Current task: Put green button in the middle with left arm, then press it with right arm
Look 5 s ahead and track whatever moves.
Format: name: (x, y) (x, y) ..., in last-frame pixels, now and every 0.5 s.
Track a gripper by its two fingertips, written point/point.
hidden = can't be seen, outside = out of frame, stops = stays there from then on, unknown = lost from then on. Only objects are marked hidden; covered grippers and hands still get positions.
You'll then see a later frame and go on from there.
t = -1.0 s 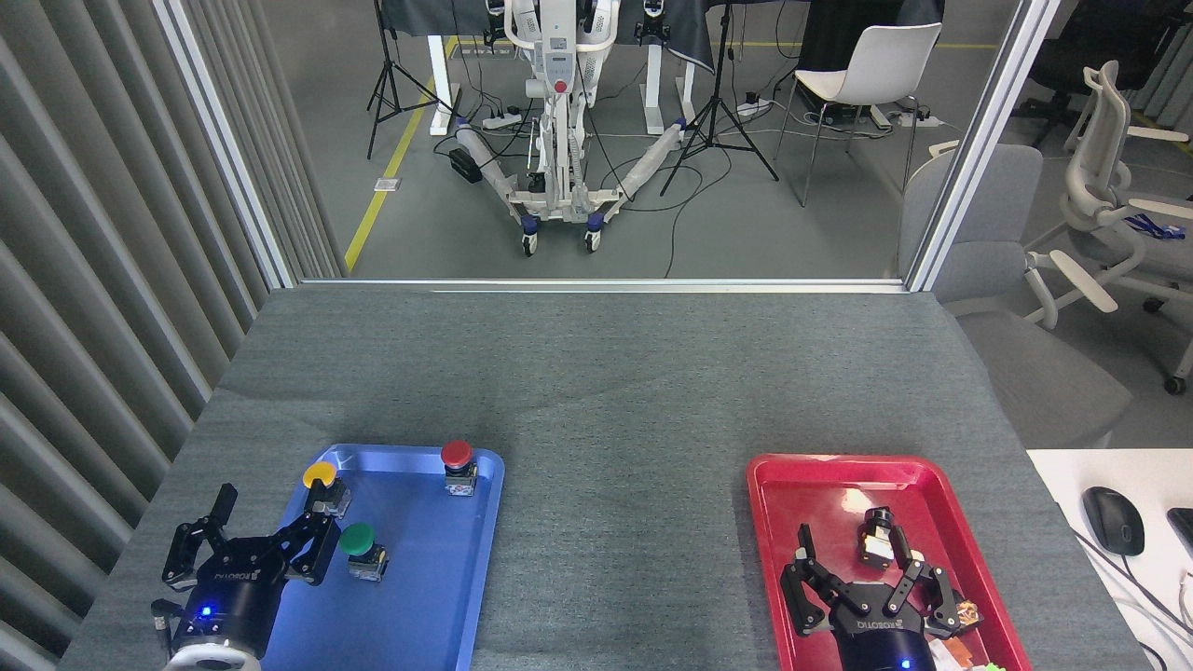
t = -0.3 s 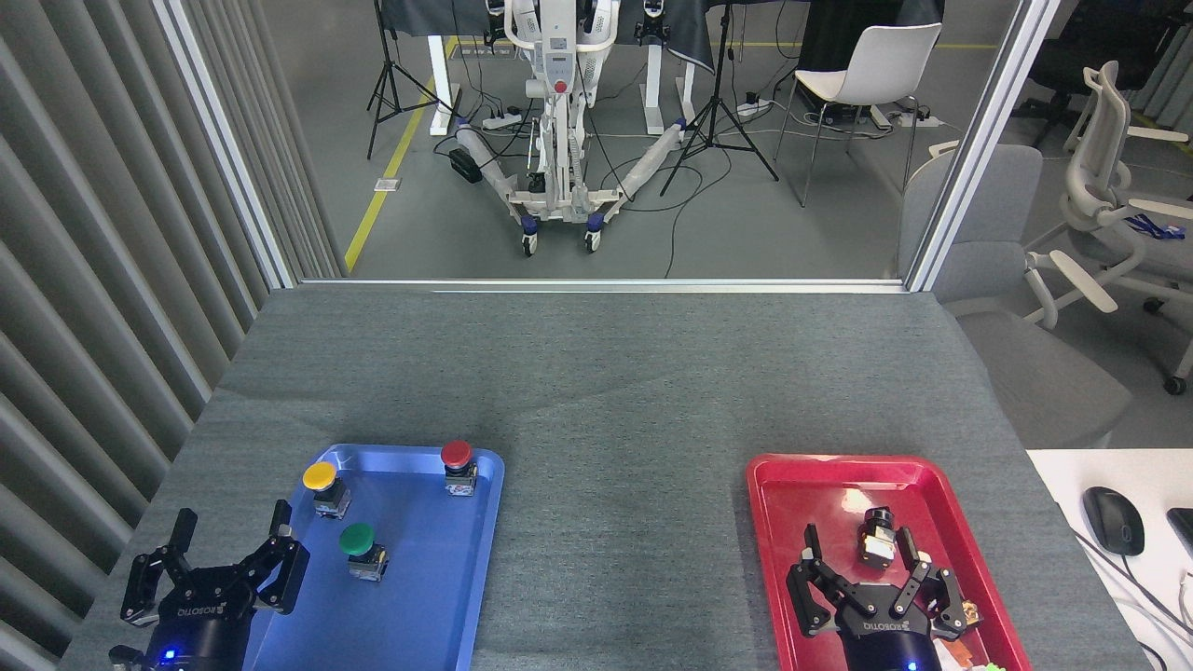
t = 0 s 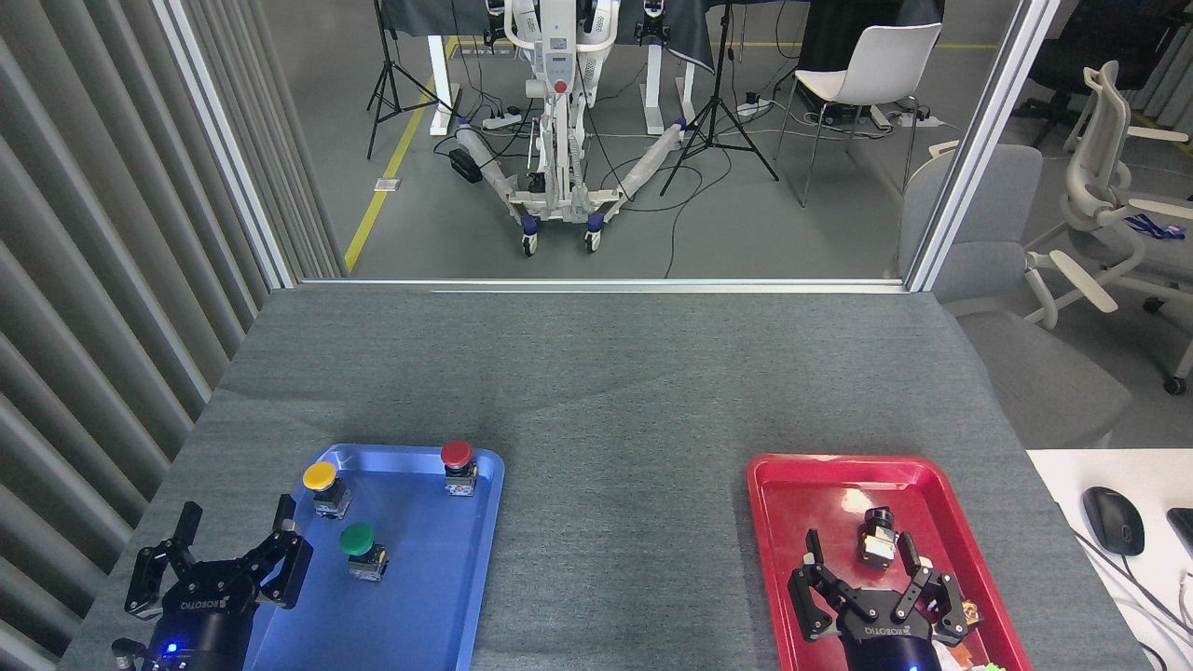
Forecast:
green push button: (364, 552) (364, 552) (364, 552) (364, 552) (364, 552) (364, 552) (364, 552) (364, 552) (364, 551) (398, 534) (550, 533)
robot's left gripper: (192, 499)/(279, 490) (205, 500)/(289, 493) (210, 495)/(294, 488) (211, 496)/(294, 490) (274, 524)/(352, 524) (291, 552)/(367, 555) (322, 561)/(394, 569) (339, 538)/(407, 545) (353, 530)/(385, 532) (372, 517)/(372, 517) (592, 521)/(592, 521)
robot's right gripper: (900, 537)/(815, 535) (900, 537)/(815, 535) (899, 537)/(815, 535) (899, 538)/(814, 536) (899, 538)/(814, 536) (898, 538)/(814, 536) (897, 538)/(812, 535) (895, 537)/(810, 535) (909, 525)/(824, 524) (925, 520)/(838, 521) (917, 528)/(831, 529)

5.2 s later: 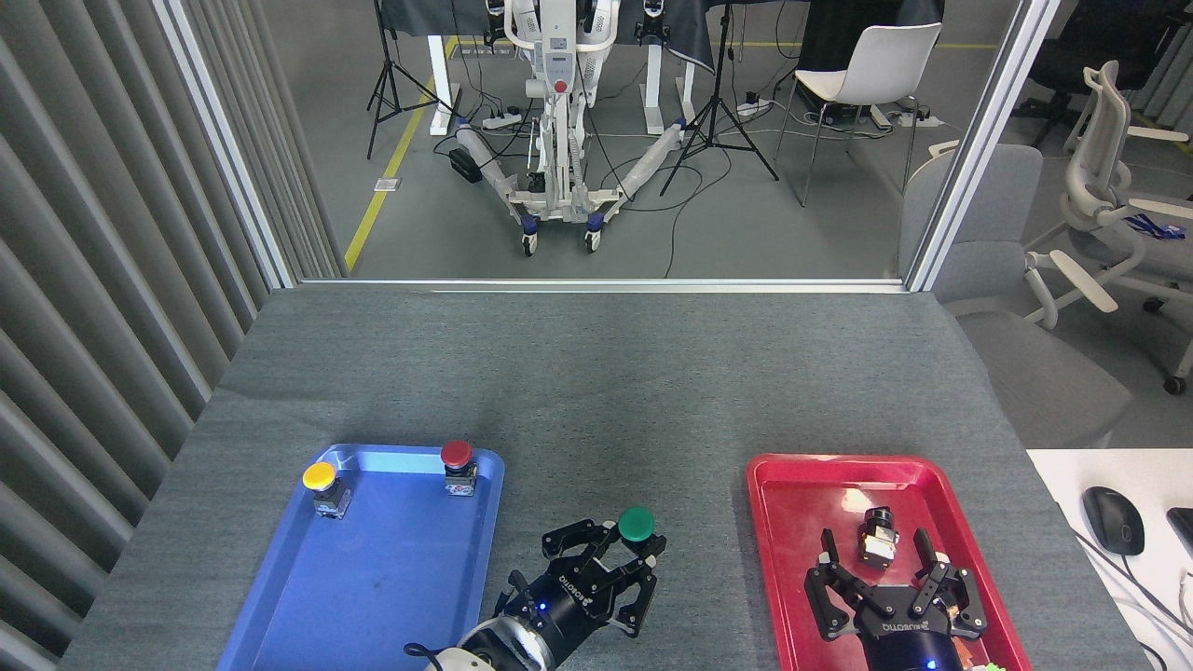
robot's left gripper: (648, 520)/(648, 520) (631, 526)/(640, 532) (606, 517)/(666, 558) (496, 532)/(567, 564) (265, 548)/(348, 543) (267, 545)/(348, 540) (233, 540)/(315, 531) (219, 541)/(301, 530) (183, 547)/(267, 529) (191, 540)/(273, 523) (189, 546)/(272, 538)
robot's right gripper: (916, 532)/(830, 534) (906, 520)/(822, 522) (855, 524)/(833, 527) (795, 514)/(795, 514) (657, 511)/(657, 511) (642, 545)/(642, 545) (642, 537)/(642, 537) (636, 540)/(636, 540) (635, 546)/(635, 546) (655, 505)/(617, 517) (826, 510)/(748, 516)

